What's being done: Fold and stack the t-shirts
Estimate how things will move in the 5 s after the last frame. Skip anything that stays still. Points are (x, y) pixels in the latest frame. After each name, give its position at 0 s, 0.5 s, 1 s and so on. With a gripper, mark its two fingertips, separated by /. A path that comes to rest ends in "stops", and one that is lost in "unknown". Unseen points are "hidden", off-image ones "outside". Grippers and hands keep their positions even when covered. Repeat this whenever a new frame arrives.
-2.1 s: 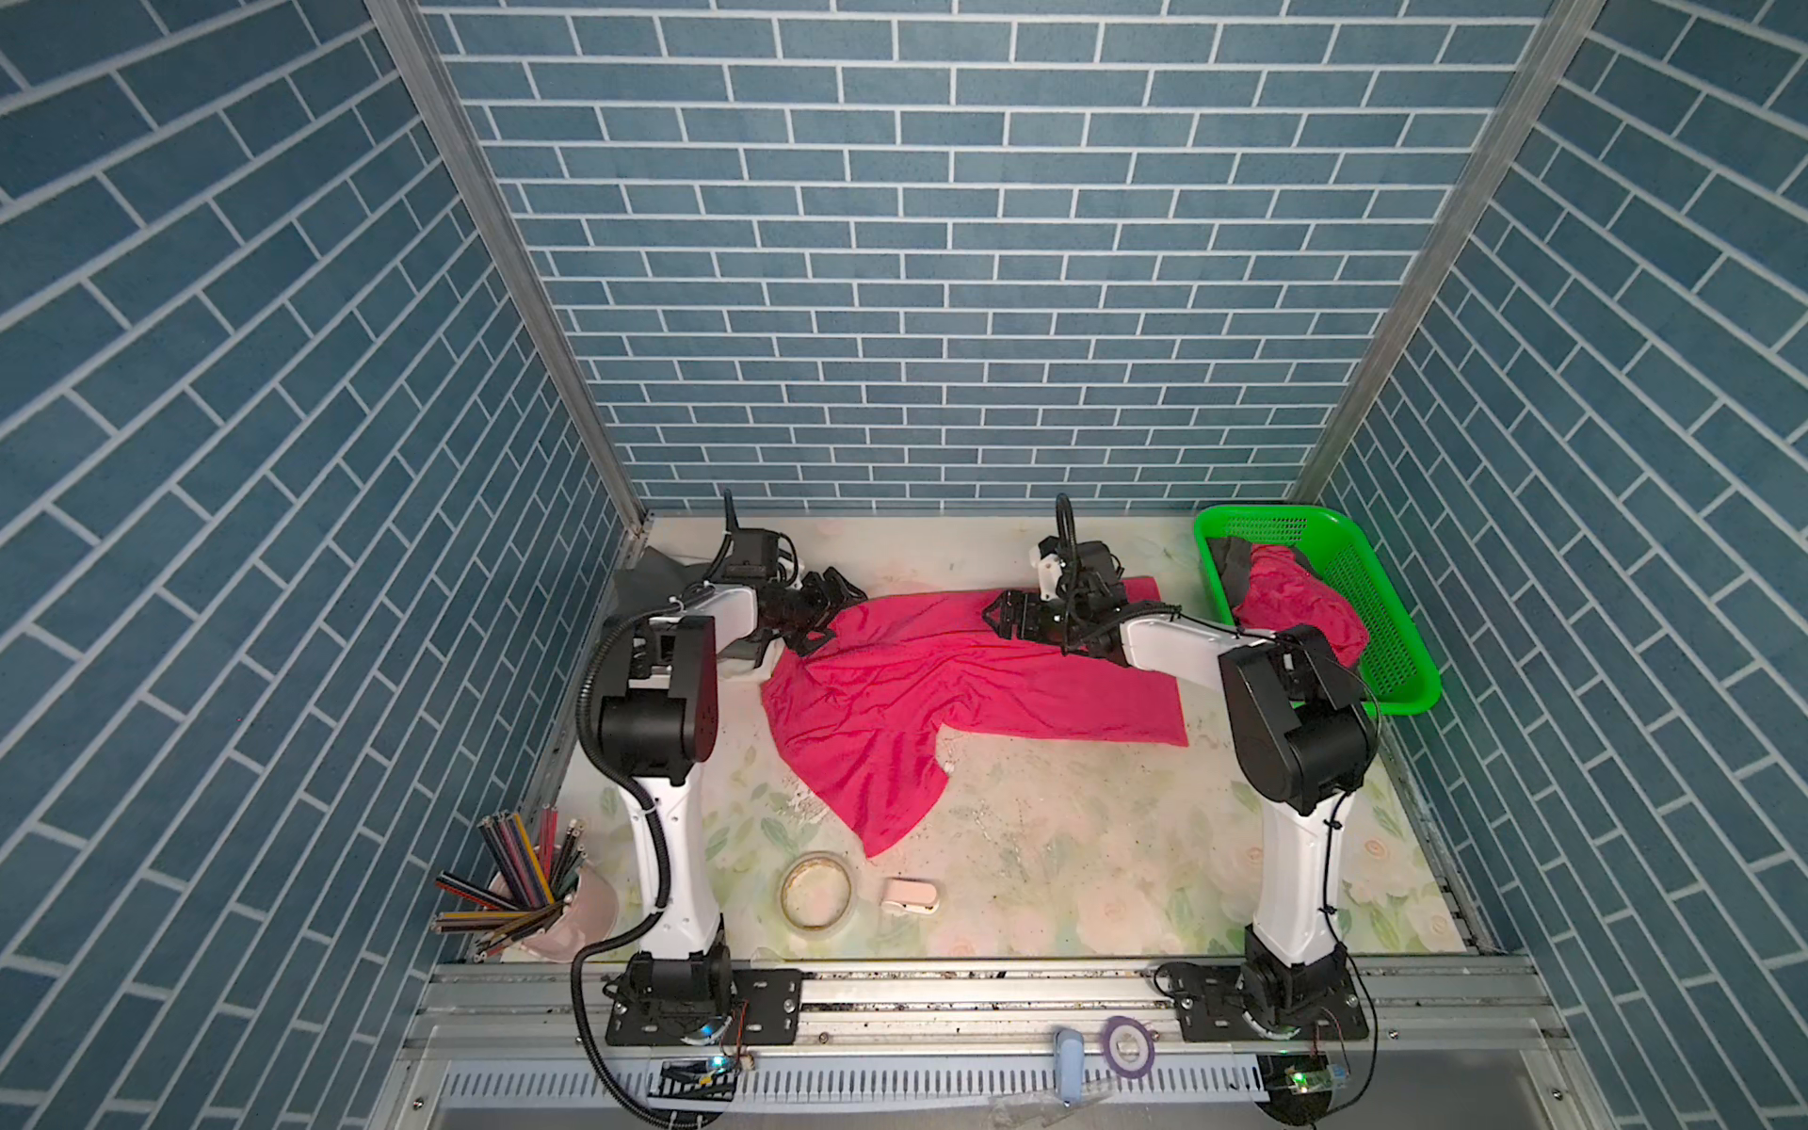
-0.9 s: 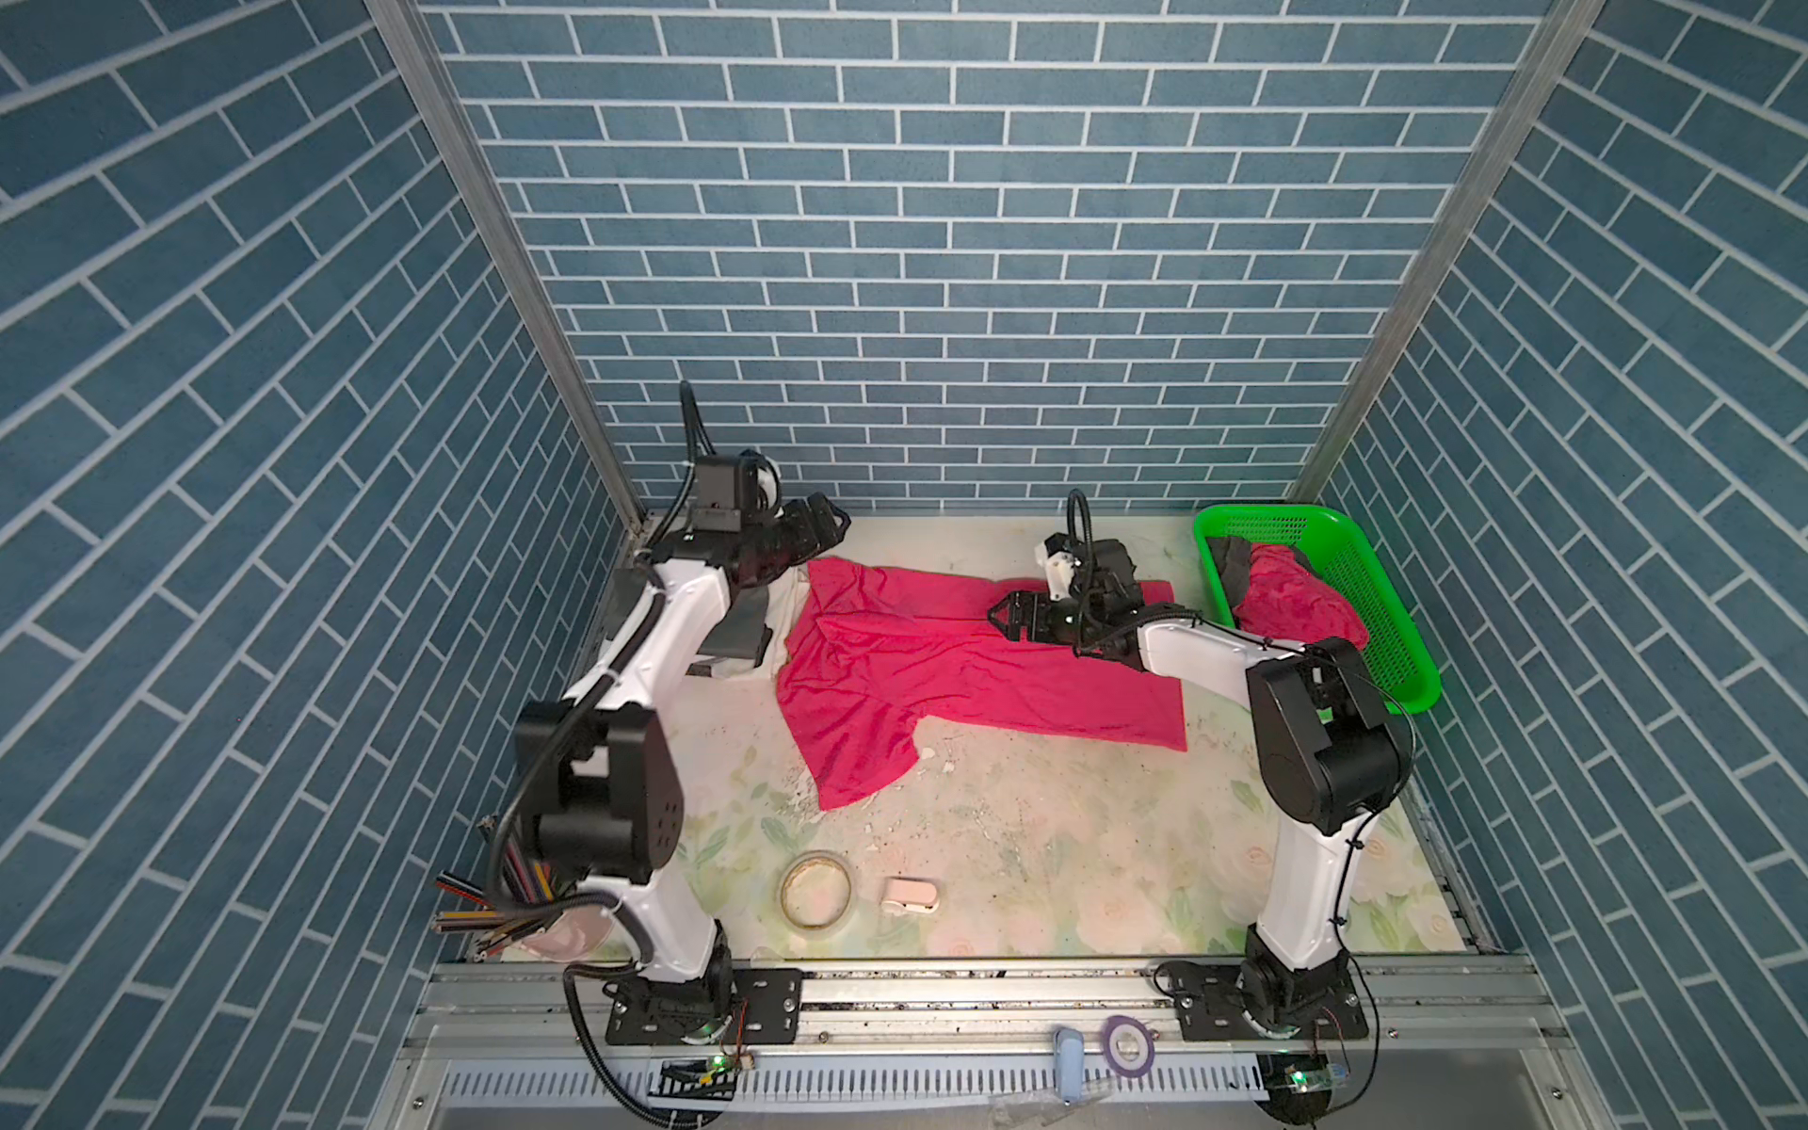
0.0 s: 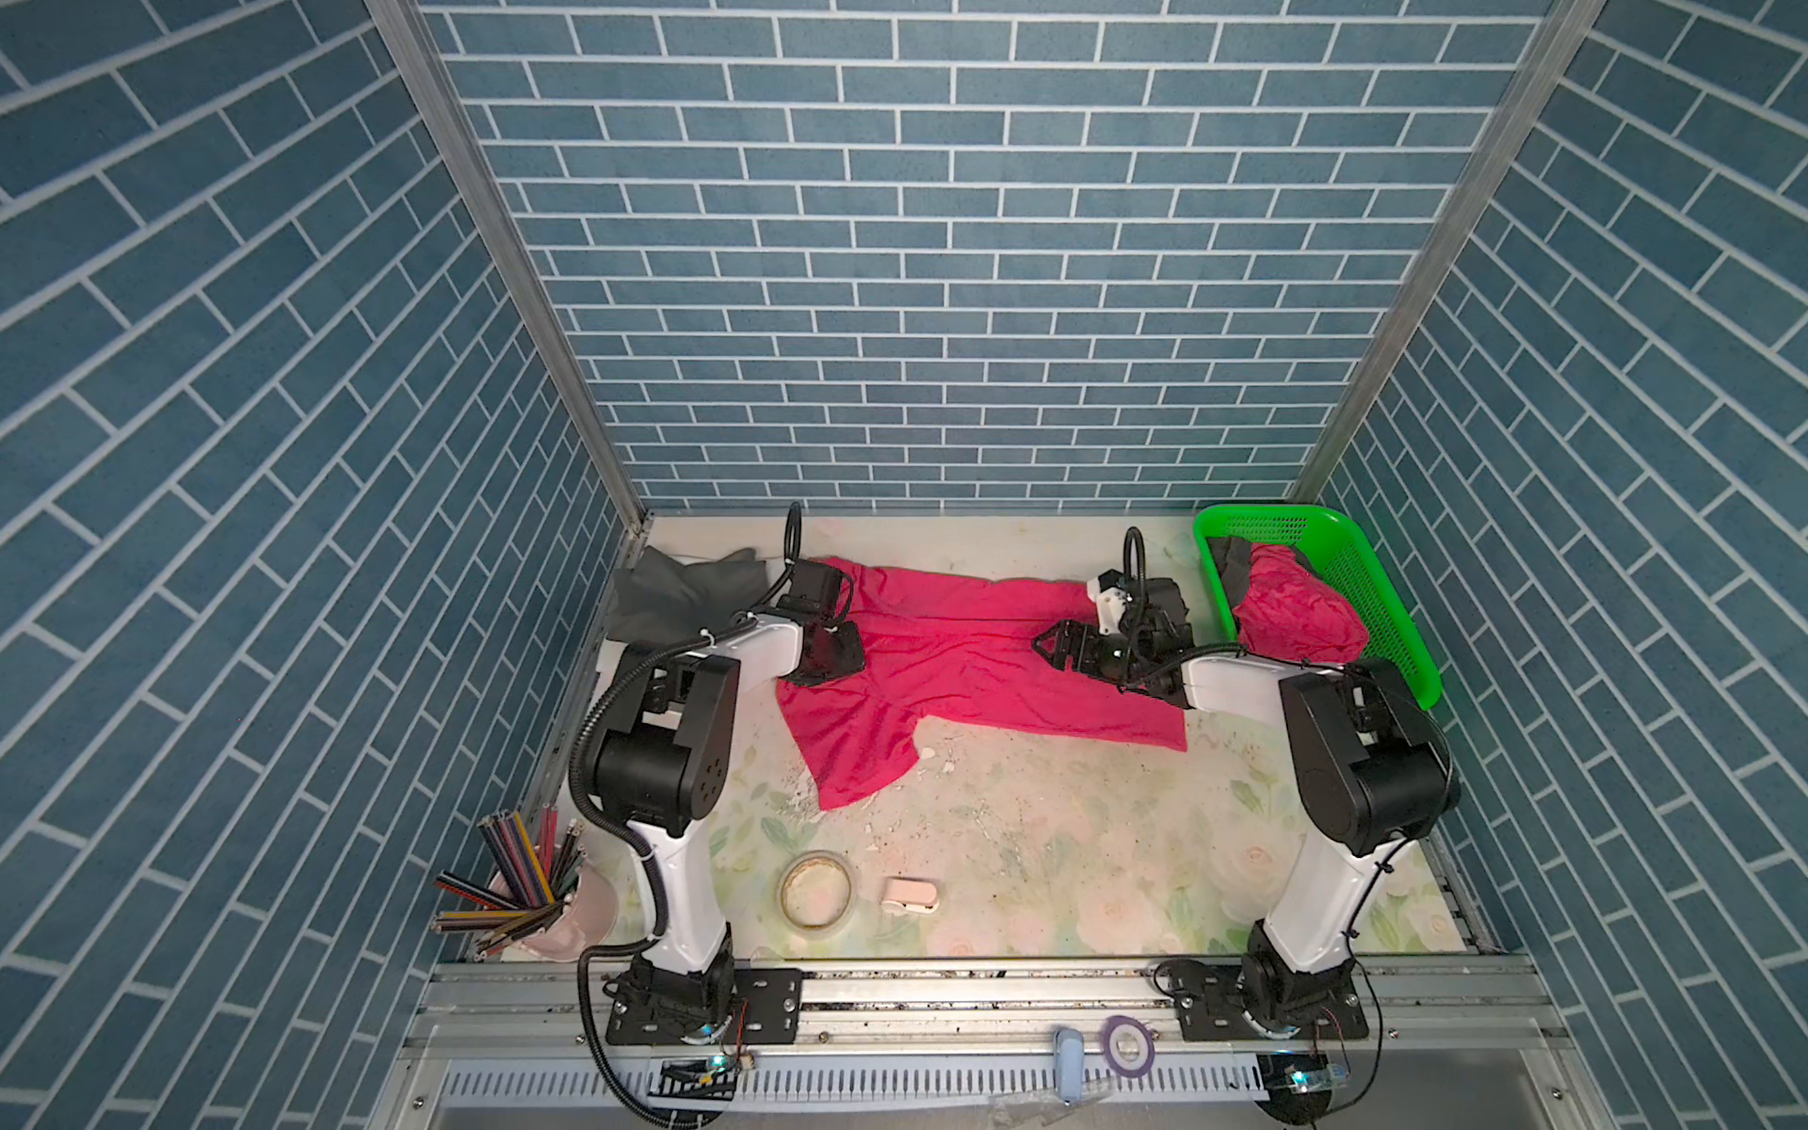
robot's left gripper: (836, 665)/(859, 657) (848, 653)/(849, 653) (871, 637)/(871, 637) (852, 656)/(853, 655) (801, 679)/(836, 645) (874, 589)/(909, 561) (840, 592)/(873, 561) (853, 534)/(903, 517) (827, 664)/(879, 646) (817, 720)/(861, 689) (816, 791)/(854, 750)
robot's right gripper: (1033, 642)/(1071, 656) (1041, 644)/(1079, 659) (1047, 643)/(1084, 659) (1053, 649)/(1089, 667) (1061, 647)/(1097, 667) (1081, 596)/(1119, 620) (1093, 589)/(1132, 615) (1115, 608)/(1163, 634) (1147, 738)/(1186, 778) (1155, 738)/(1160, 746) (1159, 729)/(1159, 729)

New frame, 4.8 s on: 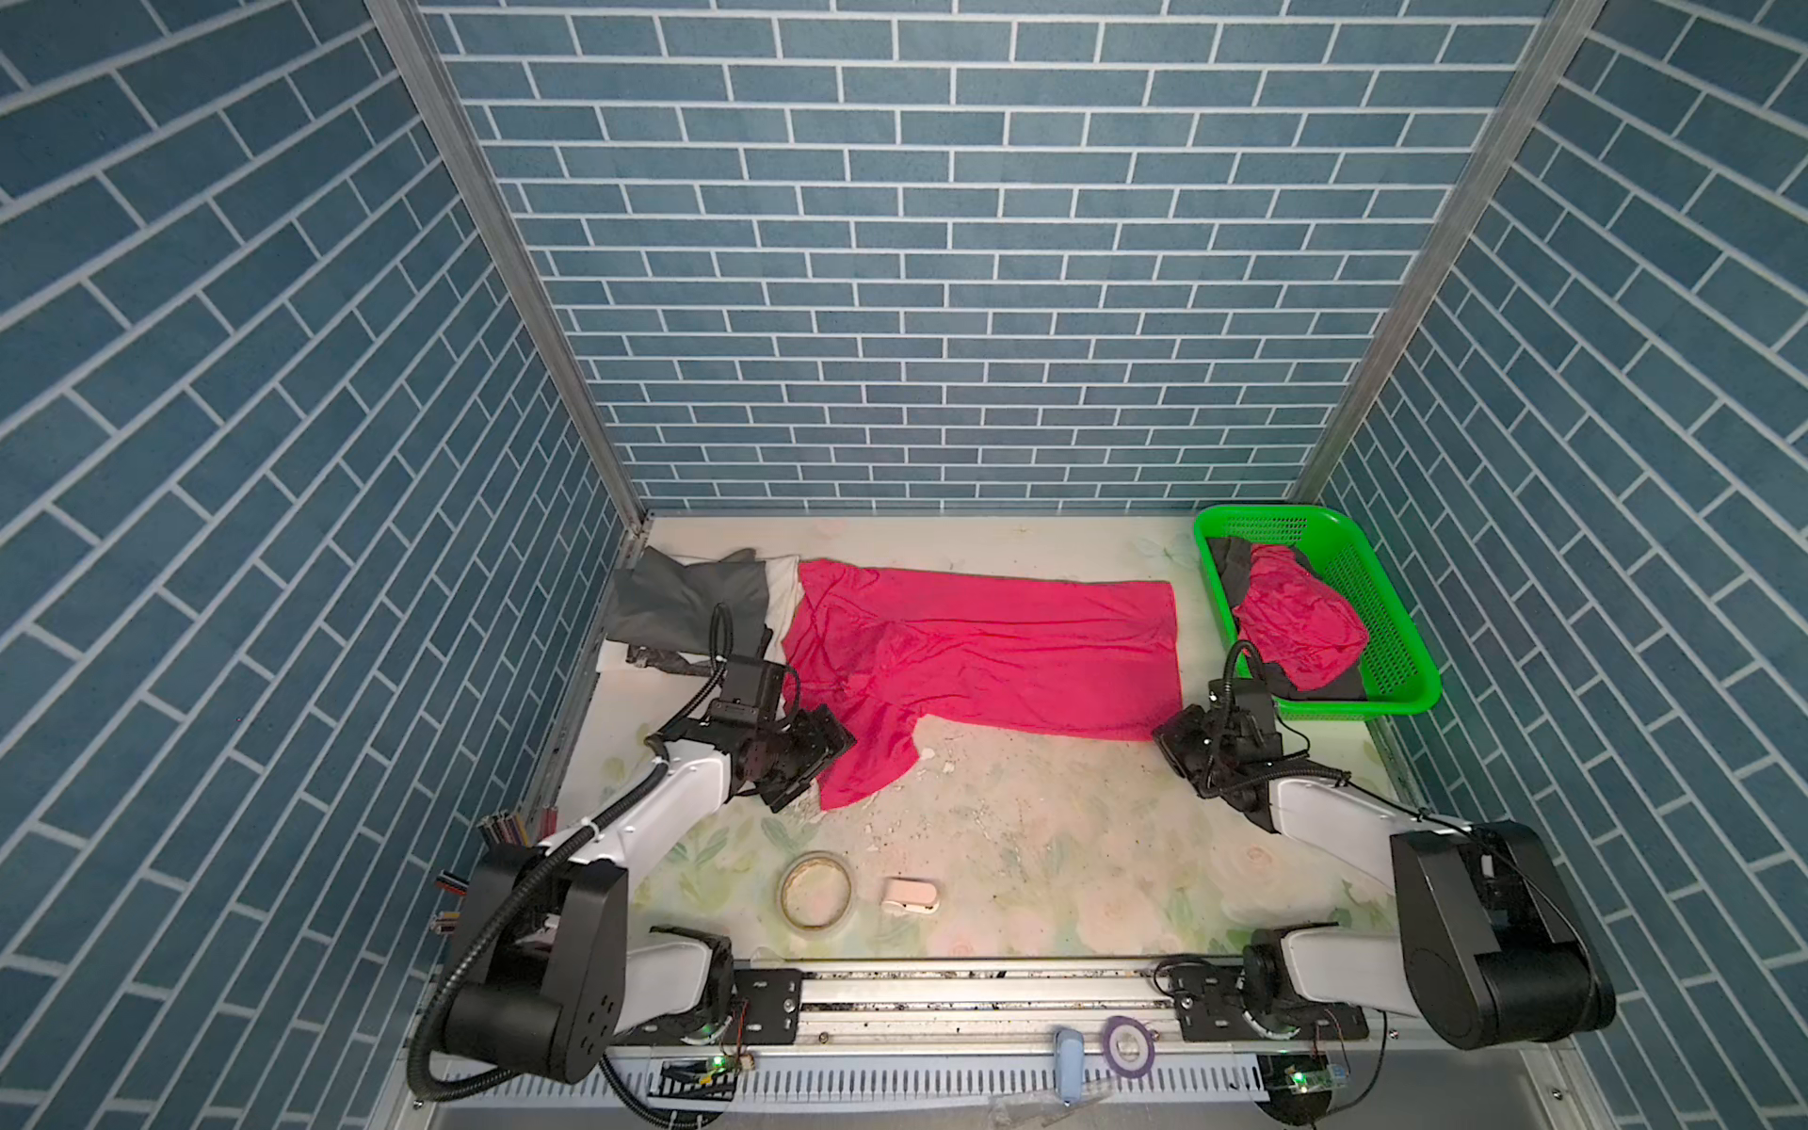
pink t-shirt: (958, 664) (958, 662) (961, 659) (973, 651) (978, 646) (983, 641) stops
robot's left gripper: (813, 779)/(855, 739) (830, 798)/(852, 770) (847, 781)/(848, 780) (840, 736)/(841, 735) (849, 656)/(850, 655) (854, 626)/(855, 625) (854, 599)/(854, 599) (858, 590)/(858, 589) (855, 570)/(856, 570) (862, 559)/(863, 558) (845, 575)/(865, 550)
robot's right gripper: (1159, 735)/(1159, 735) (1158, 726)/(1158, 726) (1161, 718)/(1161, 718) (1187, 718)/(1187, 718) (1183, 683)/(1183, 683) (1176, 670)/(1176, 670) (1173, 666)/(1175, 667) (1178, 666)/(1182, 669) (1184, 653)/(1189, 657) (1166, 647)/(1188, 663) (1167, 659)/(1184, 670)

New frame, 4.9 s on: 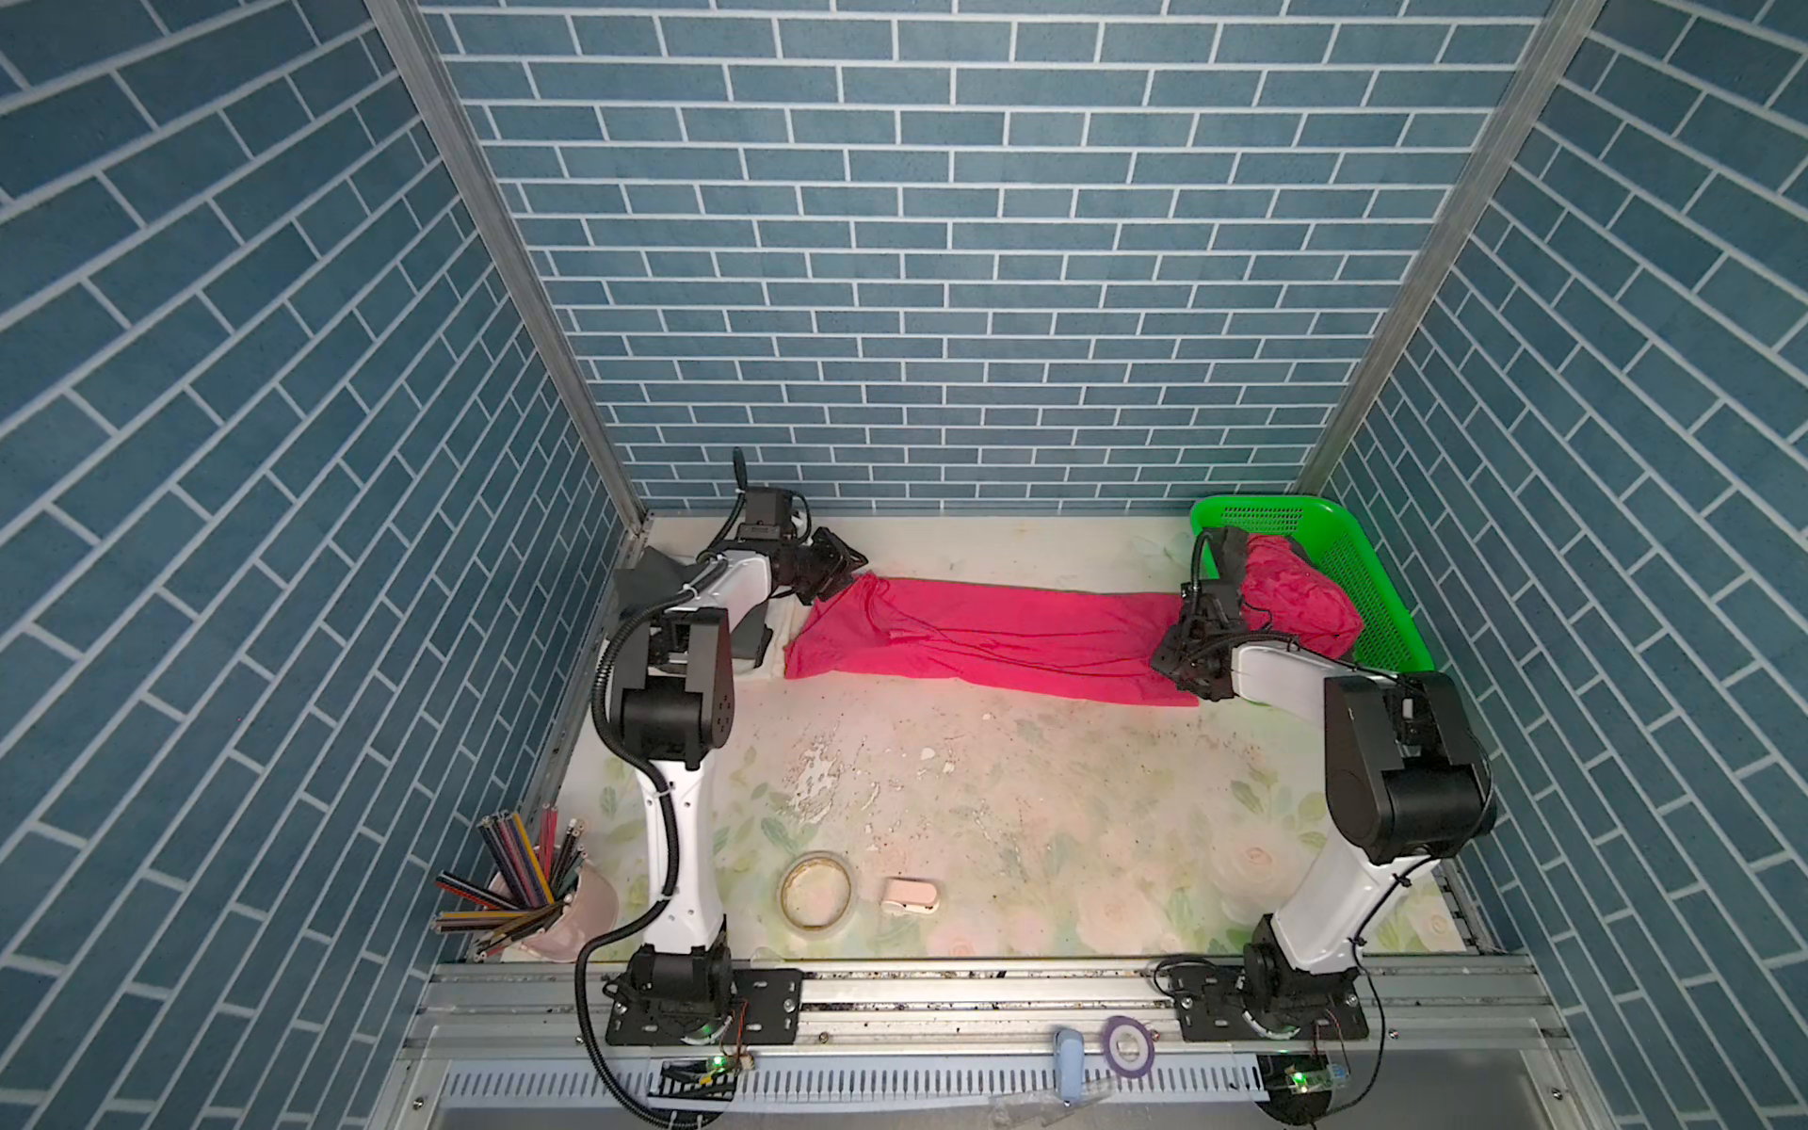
pink t-shirt: (994, 636) (994, 636) (994, 636) (994, 636) (995, 636) (1001, 637) (1021, 645) (1026, 672) (1023, 689) stops
robot's left gripper: (853, 573)/(865, 557) (854, 598)/(885, 565) (856, 629)/(887, 596) (830, 587)/(873, 562) (820, 673)/(859, 641) (819, 688)/(842, 649) (847, 632)/(848, 631) (898, 545)/(898, 544) (887, 548)/(925, 525) (852, 607)/(889, 579) (886, 670)/(921, 644)
robot's right gripper: (1164, 654)/(1187, 669) (1183, 655)/(1183, 656) (1174, 646)/(1199, 661) (1154, 669)/(1198, 695) (1146, 689)/(1192, 718) (1165, 695)/(1168, 697) (1164, 724)/(1165, 724) (1048, 807)/(1052, 809) (1075, 657)/(1123, 672) (1025, 578)/(1063, 580) (999, 562)/(1022, 564)

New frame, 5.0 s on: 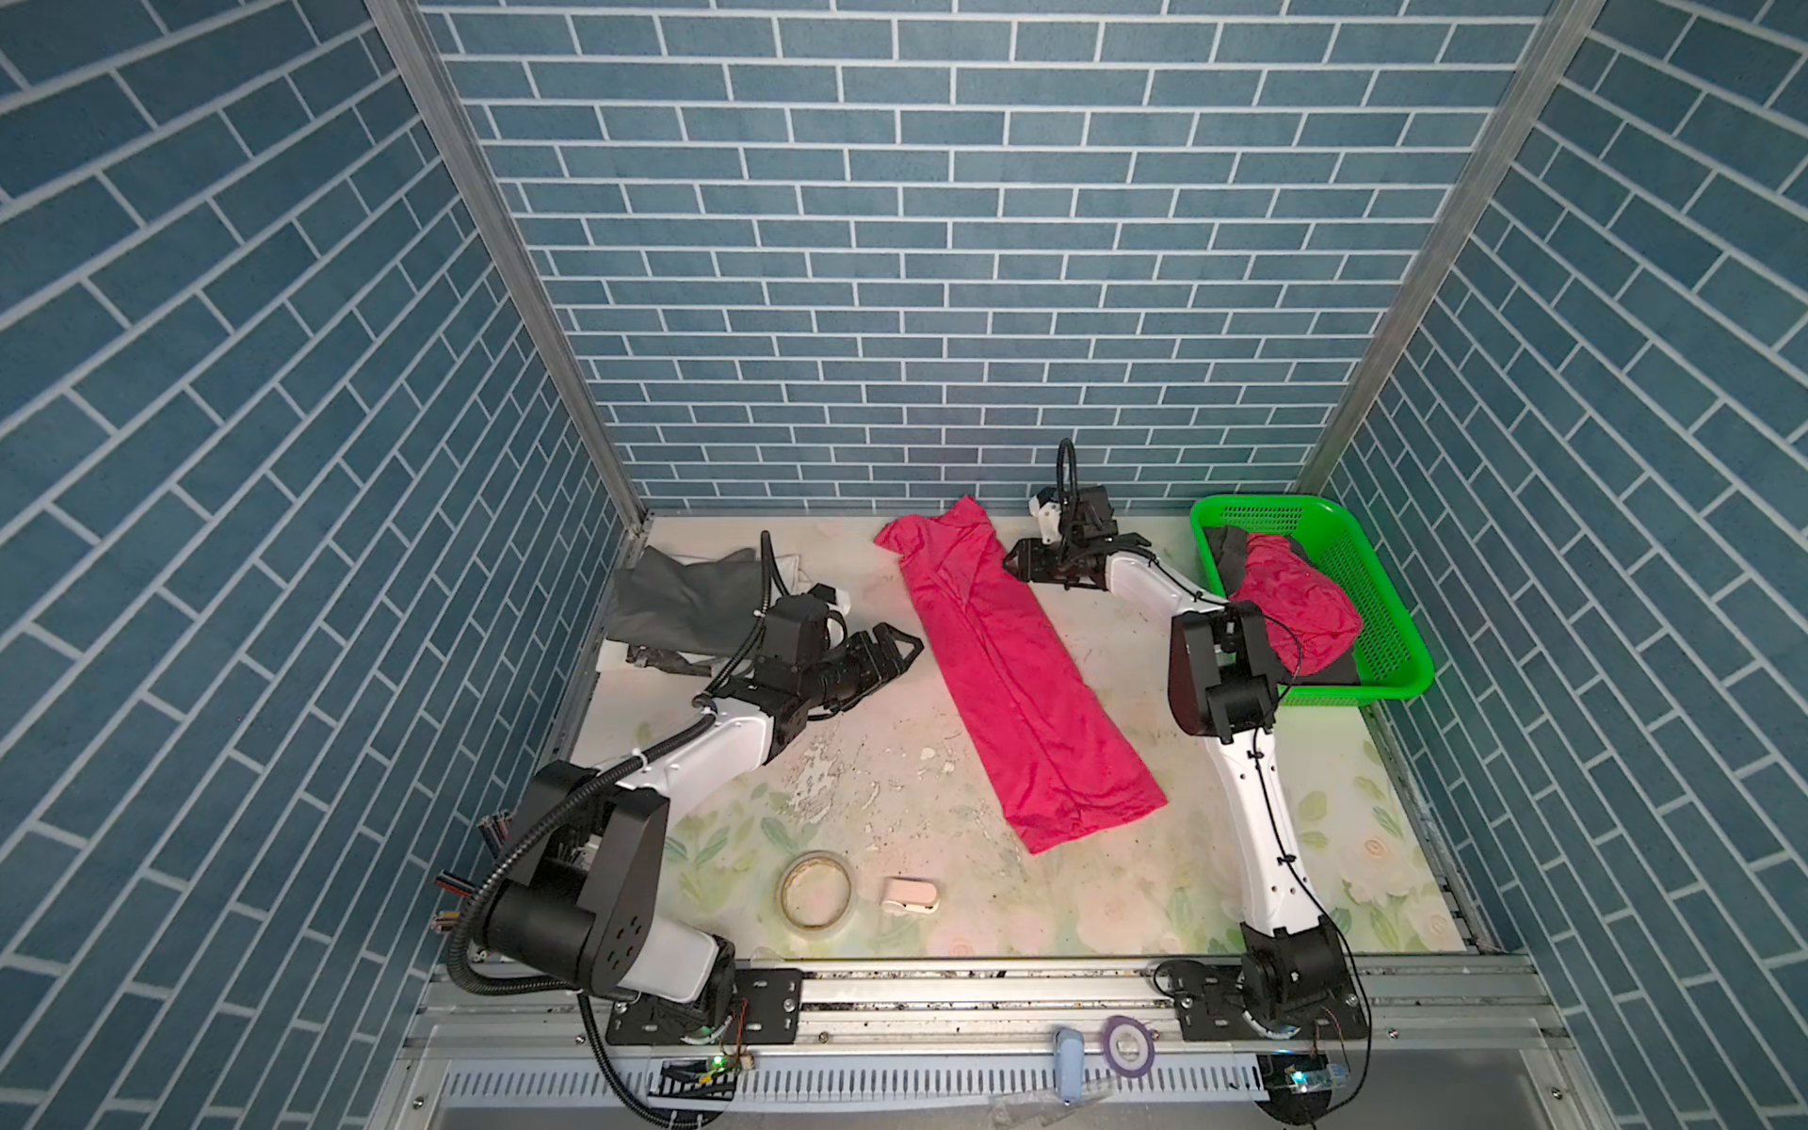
pink t-shirt: (1023, 689) (1046, 685) (1058, 681) (1059, 681) (1059, 681) (1059, 681) (1058, 677) (1043, 692) (1034, 676) (1034, 646) (1034, 635)
robot's left gripper: (886, 670)/(921, 644) (912, 697)/(950, 675) (928, 697)/(982, 693) (946, 759)/(994, 759) (968, 828)/(1015, 822) (1002, 817)/(1021, 815) (1010, 824)/(1011, 824) (992, 822)/(993, 822) (956, 811)/(958, 811) (989, 678)/(989, 677) (990, 639)/(991, 639)
robot's right gripper: (999, 562)/(1022, 564) (1053, 568)/(1053, 568) (1091, 576)/(1119, 588) (1114, 713)/(1156, 727) (1124, 815)/(1157, 832) (1122, 833)/(1138, 842) (1135, 810)/(1136, 810) (1111, 811)/(1112, 811) (1087, 813)/(1088, 814) (1100, 684)/(1101, 684) (1090, 646)/(1090, 647)

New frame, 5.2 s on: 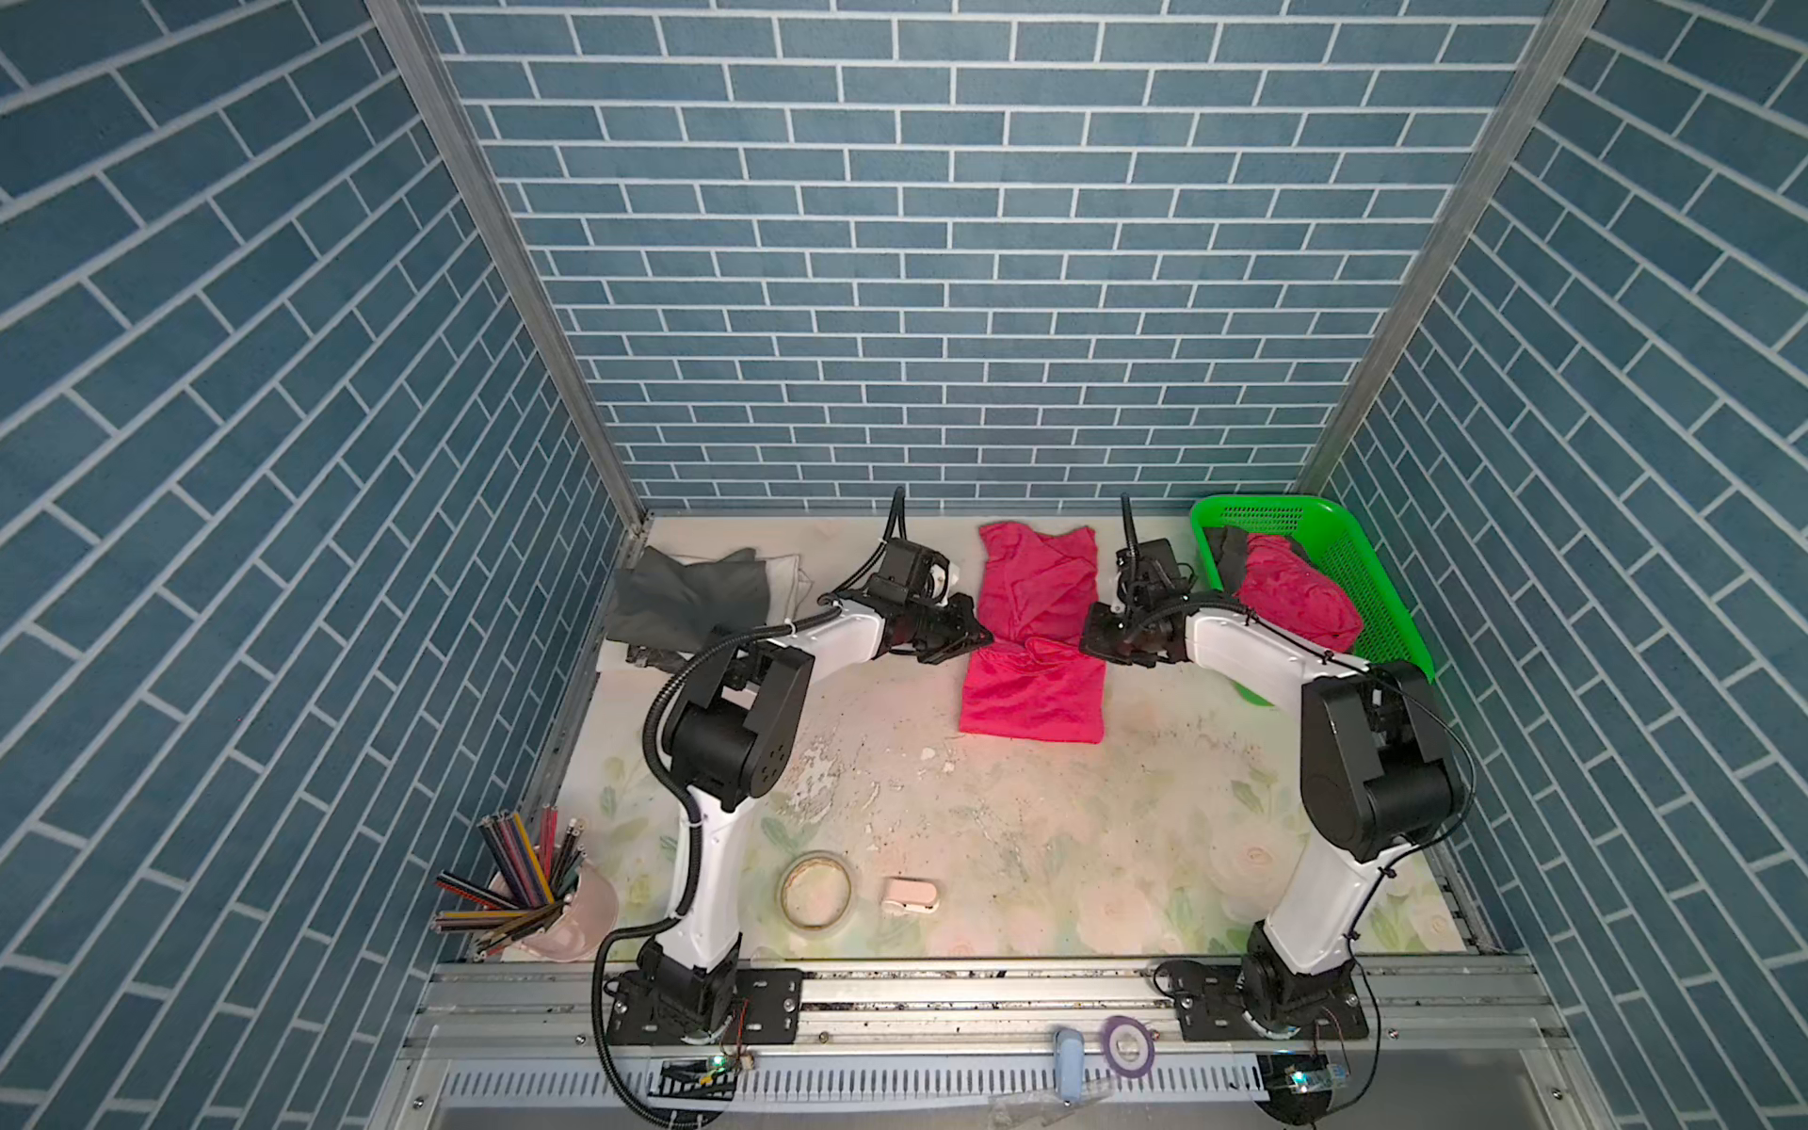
pink t-shirt: (1034, 633) (1035, 633) (1036, 633) (1037, 633) (1040, 633) (1045, 638) (1045, 638) (1040, 640) (1020, 672) (1017, 661) (1020, 653)
robot's left gripper: (990, 636)/(991, 636) (972, 601)/(996, 565) (939, 633)/(968, 603) (934, 740)/(973, 716) (944, 736)/(982, 713) (971, 763)/(1007, 736) (986, 741)/(1006, 725) (988, 724)/(989, 723) (956, 758)/(957, 757) (961, 683)/(961, 682) (974, 614)/(975, 613)
robot's right gripper: (1088, 642)/(1088, 642) (1092, 569)/(1115, 588) (1083, 628)/(1119, 650) (1084, 744)/(1120, 764) (1088, 737)/(1094, 741) (1106, 741)/(1107, 742) (1105, 740)/(1106, 741) (1101, 729)/(1102, 730) (1080, 747)/(1081, 747) (1088, 692)/(1089, 692) (1087, 620)/(1088, 621)

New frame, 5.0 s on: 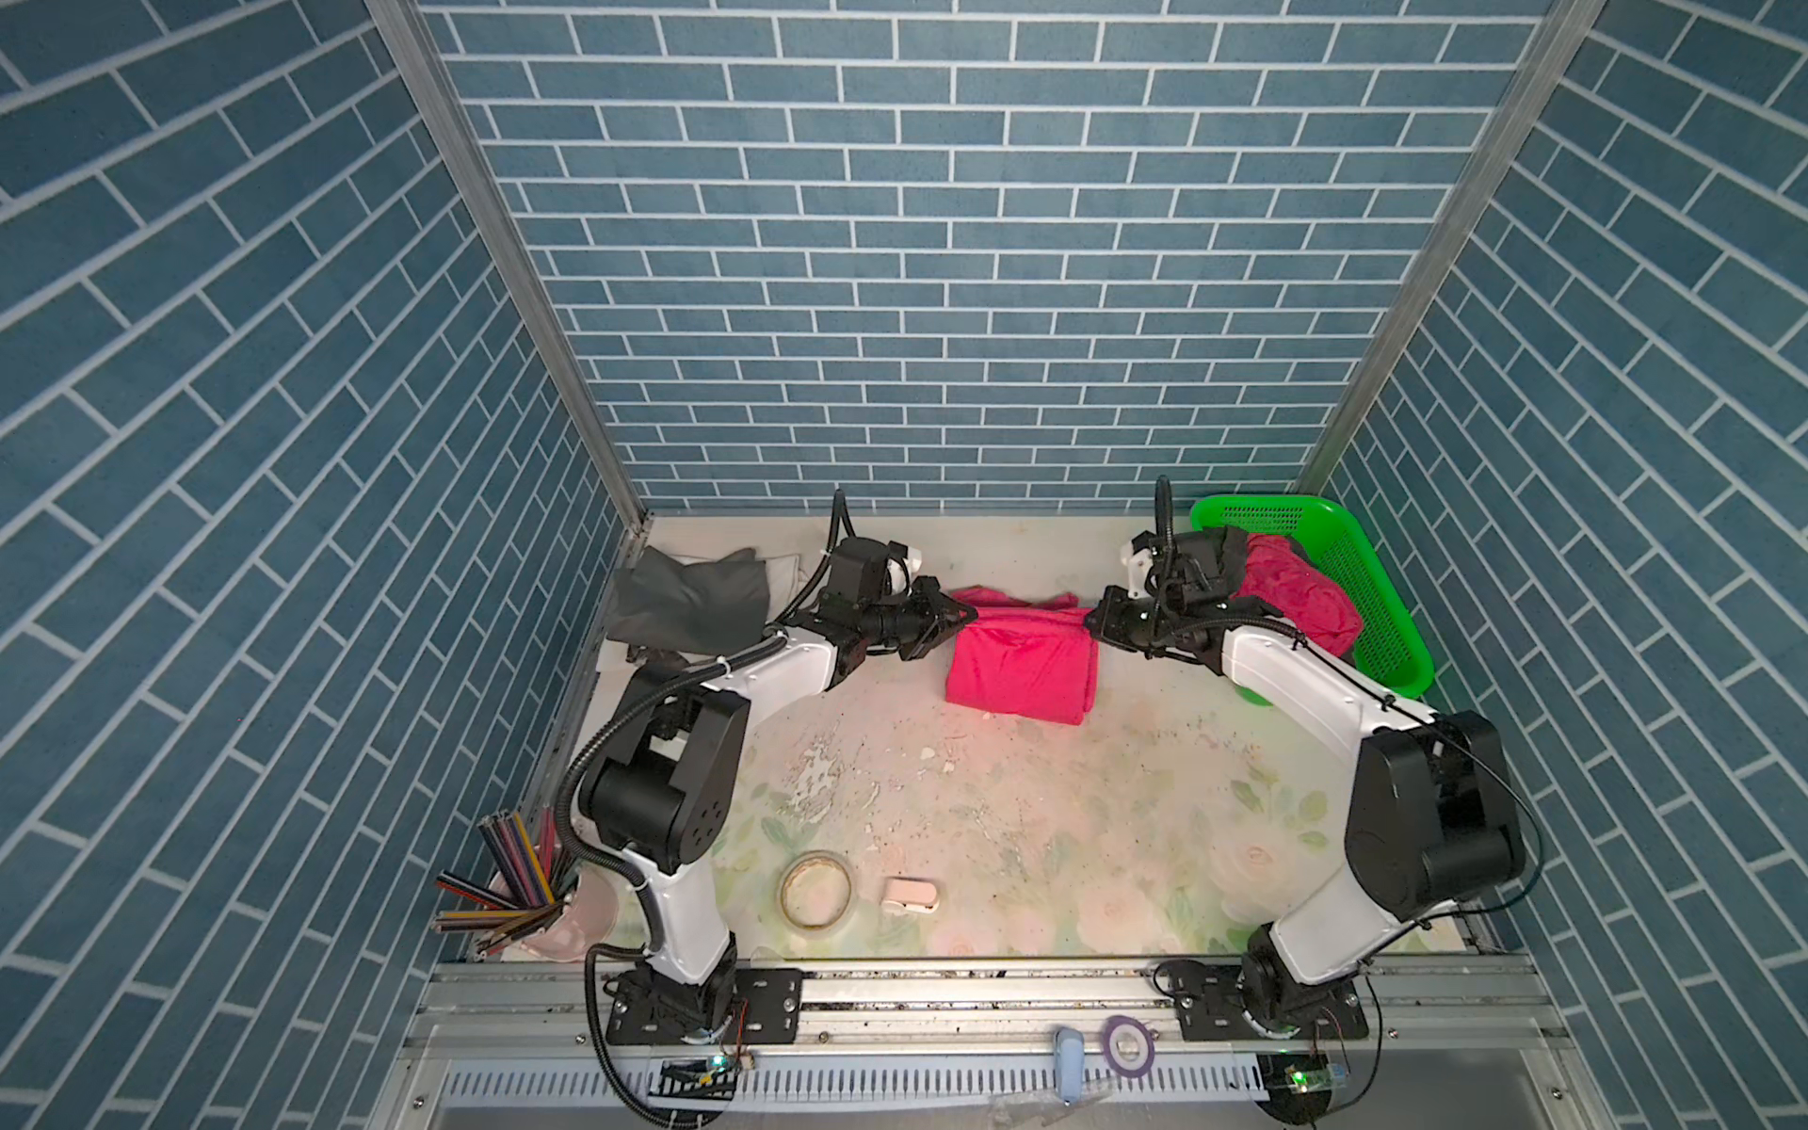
pink t-shirt: (1020, 653) (1018, 650) (1017, 647) (1017, 647) (1017, 647) (1017, 647) (1017, 647) (1017, 646) (983, 641) (898, 633) (793, 592)
robot's left gripper: (974, 614)/(975, 613) (966, 592)/(967, 591) (933, 521)/(958, 485) (994, 616)/(1018, 587) (971, 673)/(995, 641) (947, 606)/(985, 585) (915, 623)/(961, 614) (949, 649)/(990, 640) (970, 641)/(974, 640) (884, 587)/(889, 589) (766, 551)/(772, 554)
robot's right gripper: (1087, 620)/(1088, 621) (1071, 600)/(1072, 601) (1097, 486)/(1123, 506) (1069, 587)/(1097, 607) (1030, 659)/(1058, 683) (1052, 613)/(1084, 637) (1078, 632)/(1116, 656) (1078, 658)/(1116, 682) (1083, 655)/(1119, 678) (1026, 656)/(1068, 668) (942, 642)/(985, 642)

